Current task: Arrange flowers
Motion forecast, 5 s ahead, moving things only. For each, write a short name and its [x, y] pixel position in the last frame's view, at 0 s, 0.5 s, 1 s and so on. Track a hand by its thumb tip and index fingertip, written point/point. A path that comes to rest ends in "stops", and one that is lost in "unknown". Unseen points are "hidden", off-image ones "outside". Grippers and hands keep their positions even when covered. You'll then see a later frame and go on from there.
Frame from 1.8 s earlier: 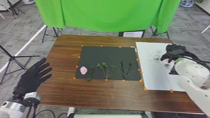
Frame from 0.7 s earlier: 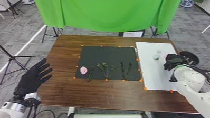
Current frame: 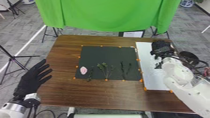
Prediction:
left robot hand: [52, 76]/[52, 70] [53, 76]/[53, 69] [54, 75]/[54, 69] [55, 74]/[55, 68] [55, 74]/[55, 68] [55, 74]/[56, 68] [55, 74]/[56, 68] [55, 75]/[55, 69] [54, 76]/[54, 70] stops
right robot hand: [151, 54]/[155, 58] [109, 44]/[110, 41] [89, 56]/[88, 53] [89, 62]/[87, 59] [90, 64]/[88, 60] [90, 64]/[88, 60] [90, 64]/[88, 57] [96, 56]/[96, 45] [131, 52]/[136, 39] [176, 63]/[185, 57] [176, 70]/[184, 72]

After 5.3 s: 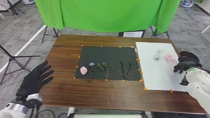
yellow flower head: [177, 66] hidden hidden hidden [99, 55] [100, 61] hidden hidden hidden [101, 62] [101, 62]
right robot hand: [174, 71]/[180, 73] [174, 71]/[179, 72] [152, 60]/[156, 59] [131, 50]/[132, 47] [105, 56]/[104, 52] [100, 62]/[98, 58] [101, 62]/[99, 59] [100, 63]/[101, 58] [124, 57]/[128, 56] [147, 52]/[155, 55] [149, 55]/[156, 58]

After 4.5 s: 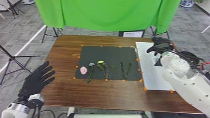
pale blue flower head: [157, 57] hidden hidden hidden hidden hidden hidden hidden [110, 63] stops
right robot hand: [147, 52]/[155, 55] [149, 55]/[156, 58] [151, 58]/[156, 61] [149, 61]/[153, 63] [133, 62]/[135, 61] [116, 62]/[117, 60] [110, 63]/[109, 59] [109, 63]/[109, 60] [107, 62]/[111, 58] [131, 57]/[138, 54] [155, 60]/[162, 59]

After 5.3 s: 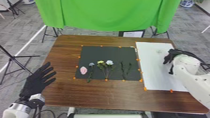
large pink flower head: [169, 58] [170, 63] hidden hidden [126, 54] hidden hidden [126, 59] stops
right robot hand: [164, 64]/[170, 62] [166, 62]/[169, 63] [152, 54]/[156, 59] [135, 55]/[135, 53] [125, 57]/[123, 51] [126, 58]/[124, 53] [124, 59]/[126, 53] [123, 49]/[132, 38] [148, 56]/[155, 56] [158, 57]/[158, 54] [154, 60]/[159, 61]

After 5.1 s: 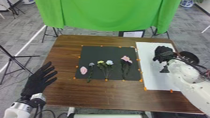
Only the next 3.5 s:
grayish white flower head: hidden [137, 66] [135, 70] [133, 71] stops
left robot hand: [57, 78]/[57, 72] [56, 78]/[57, 72] [55, 78]/[56, 72] [56, 78]/[56, 71] [62, 74]/[61, 68] [68, 71]/[67, 65] [67, 69]/[66, 63] [67, 69]/[66, 62]
right robot hand: [154, 60]/[159, 62] [136, 68]/[137, 64] [134, 72]/[135, 68] [135, 68]/[139, 62] [157, 61]/[157, 54] [151, 64]/[153, 58] stops

